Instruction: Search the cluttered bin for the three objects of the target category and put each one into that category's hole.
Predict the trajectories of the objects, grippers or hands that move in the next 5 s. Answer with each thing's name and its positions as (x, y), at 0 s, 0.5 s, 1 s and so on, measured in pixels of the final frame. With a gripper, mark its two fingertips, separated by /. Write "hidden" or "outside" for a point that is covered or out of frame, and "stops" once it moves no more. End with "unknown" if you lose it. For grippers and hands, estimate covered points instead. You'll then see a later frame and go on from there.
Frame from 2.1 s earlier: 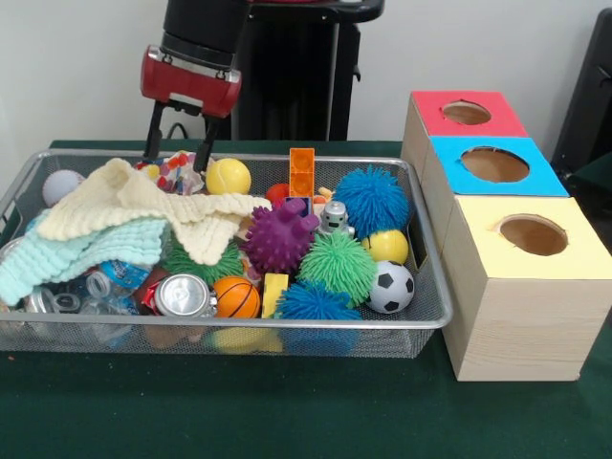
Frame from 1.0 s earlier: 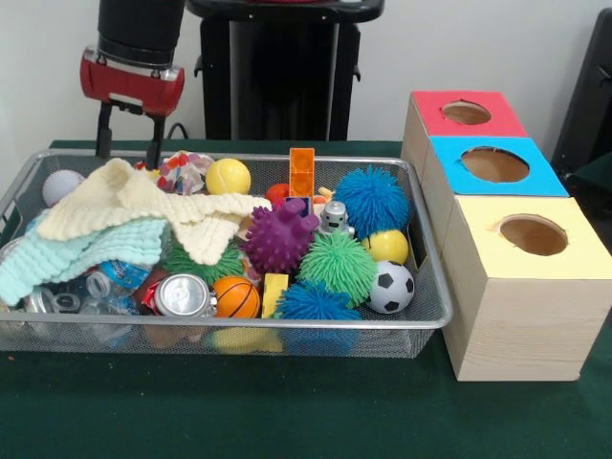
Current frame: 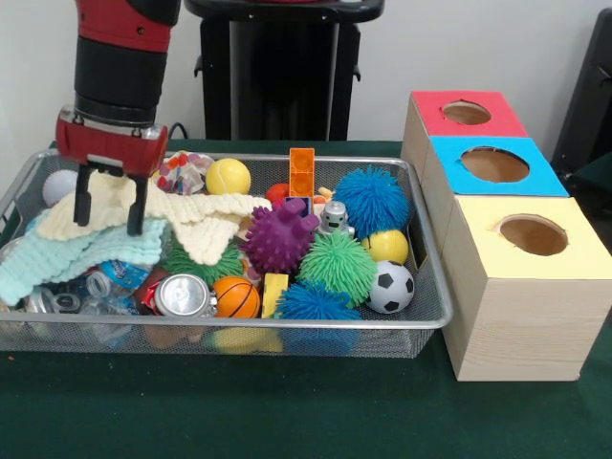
crushed plastic bottle with blue label: (120, 272) (115, 282) (116, 278) (116, 278) (116, 278) (117, 276) (117, 276) (116, 277) (115, 275) (116, 266) (128, 255)
mint green cloth: (76, 253) (78, 260) (76, 257) (76, 257) (76, 257) (76, 258) (76, 258) (76, 258) (76, 256) (78, 252) (87, 246)
gripper: (121, 233)/(82, 226) (113, 273)/(72, 266) (112, 285)/(68, 278) (123, 291)/(78, 285) (119, 308)/(74, 302) (134, 332)/(91, 328) (135, 330)/(91, 324) (129, 316)/(85, 309) (95, 296)/(53, 288) (91, 290)/(51, 281) (105, 281)/(68, 274)

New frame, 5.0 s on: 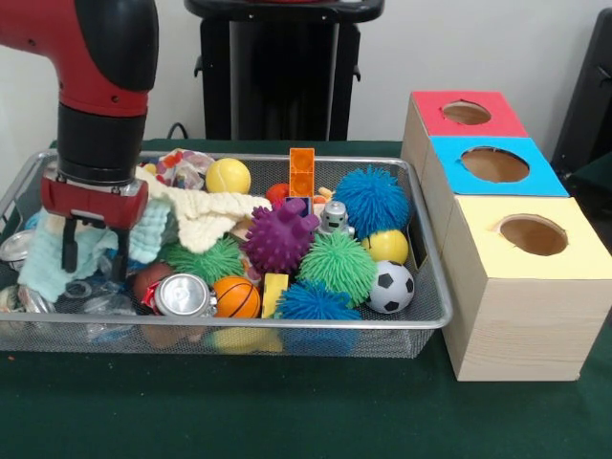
crushed plastic bottle with blue label: (128, 255) (141, 250) (157, 248) (168, 247) (189, 229) (200, 182) (190, 157) (181, 159) (160, 181) (148, 199) (141, 193)
mint green cloth: (87, 246) (96, 243) (104, 243) (109, 244) (125, 237) (140, 206) (135, 180) (126, 183) (109, 200) (102, 212) (93, 222)
cream cloth: (155, 204) (158, 200) (160, 197) (161, 195) (166, 184) (172, 157) (174, 156) (169, 156) (171, 165) (172, 170) (174, 180)
multicolored dotted cloth: (177, 171) (179, 170) (181, 169) (182, 169) hidden hidden hidden (160, 202) (147, 214) (135, 225) (129, 245)
gripper: (105, 281)/(68, 274) (131, 275)/(95, 270) (161, 269)/(126, 267) (168, 277)/(133, 275) (205, 254)/(172, 252) (211, 206)/(178, 203) (203, 177)/(170, 173) (193, 178)/(160, 173) (153, 209)/(135, 206) (154, 217)/(135, 214) (136, 238)/(114, 232)

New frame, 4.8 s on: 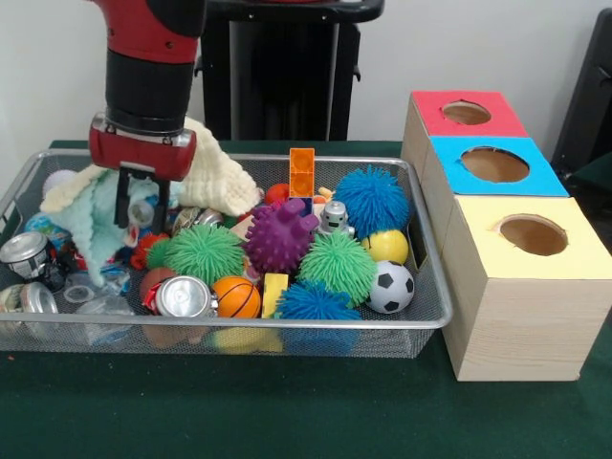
crushed plastic bottle with blue label: (144, 207) (136, 173) (120, 183) (123, 226) (162, 226) (190, 222) (214, 211) (192, 204) (180, 202) stops
mint green cloth: (98, 219) (85, 226) (68, 254) (69, 282) (97, 271) (135, 267) (184, 256) (171, 268) (159, 275) (153, 275) (150, 273)
cream cloth: (172, 173) (176, 190) (176, 199) (179, 194) (190, 193) (180, 204) (161, 216) (164, 213) (166, 211) stops
multicolored dotted cloth: (129, 232) (128, 263) (126, 280) (133, 276) (155, 275) (199, 267) (252, 257) (239, 258) (230, 263) stops
green spiky ball: (205, 254) (205, 254) (205, 254) (209, 254) (220, 254) (229, 255) hidden hidden (224, 251) stops
crushed red and silver can: (181, 298) (181, 298) (181, 298) (183, 299) (195, 299) (213, 298) (226, 296) (220, 296) (212, 297) stops
gripper: (144, 232)/(124, 229) (142, 212)/(117, 201) (79, 189)/(51, 176) (99, 264)/(84, 261) (147, 275)/(133, 274) (182, 262)/(158, 260) (229, 244)/(192, 240) (206, 236)/(169, 229) (186, 225)/(149, 217) (185, 220)/(150, 213) (185, 214)/(150, 205)

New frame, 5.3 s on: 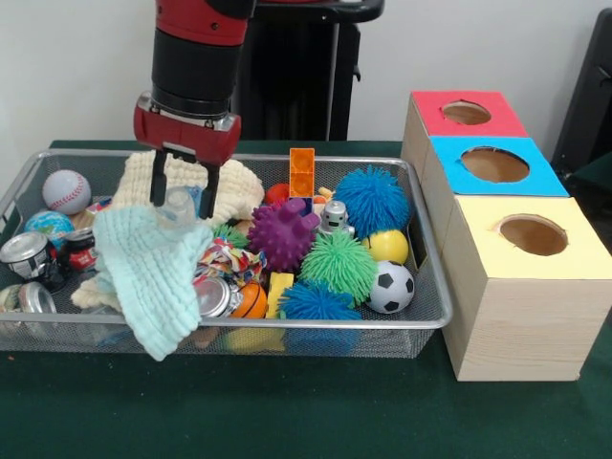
crushed plastic bottle with blue label: (180, 206) (182, 212) (181, 215) (177, 213) (186, 196) (192, 167) (178, 132) (179, 96) (249, 75) (291, 93) (330, 105)
gripper: (193, 216)/(157, 207) (195, 228)/(160, 218) (191, 238)/(157, 228) (175, 235)/(159, 230) (181, 223)/(164, 218) (197, 189)/(180, 185) (176, 159)/(156, 154) (185, 77)/(162, 69) (264, 61)/(243, 55) (297, 81)/(277, 76) (329, 94)/(311, 91)

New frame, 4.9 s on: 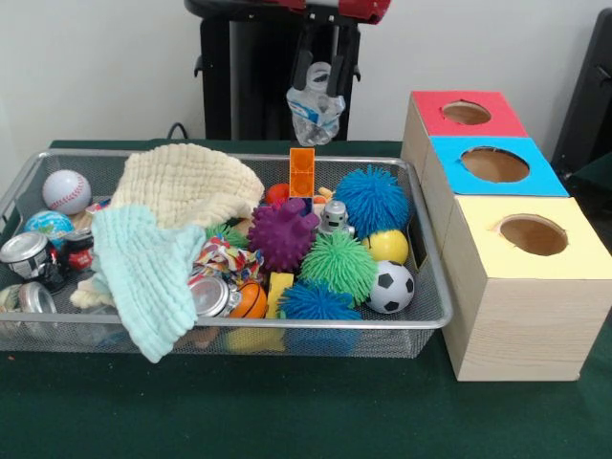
crushed plastic bottle with blue label: (316, 106) (365, 101) (427, 81) (461, 78) (459, 89) (465, 101) (481, 114) (510, 126) (518, 135) (528, 138) (533, 137)
gripper: (319, 92)/(300, 88) (362, 89)/(344, 85) (443, 67)/(424, 63) (476, 62)/(456, 58) (468, 71)/(449, 67) (471, 84)/(452, 79) (490, 94)/(470, 90) (523, 104)/(501, 100) (528, 114)/(507, 110) (538, 118)/(517, 114) (539, 124)/(520, 119)

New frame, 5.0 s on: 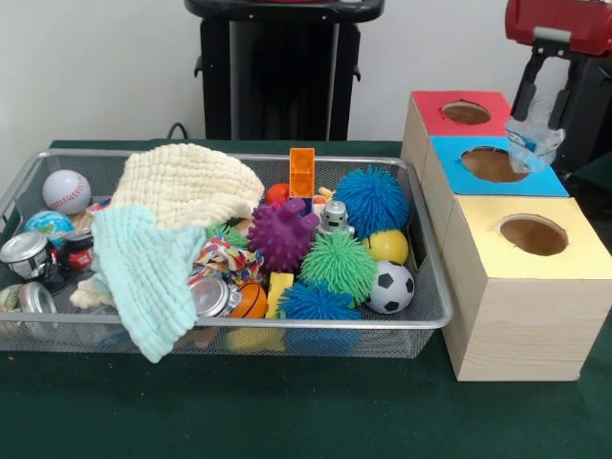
crushed plastic bottle with blue label: (534, 137) (526, 139) (507, 131) (497, 134) (472, 140) (462, 145) (469, 140) (477, 134) (482, 137) (496, 147) (502, 154)
gripper: (540, 124)/(520, 119) (530, 125)/(512, 119) (510, 115)/(492, 110) (501, 117)/(483, 111) (475, 122)/(457, 117) (461, 131)/(445, 125) (473, 128)/(457, 121) (476, 122)/(461, 115) (475, 125)/(462, 118) (489, 138)/(476, 131) (499, 155)/(473, 142)

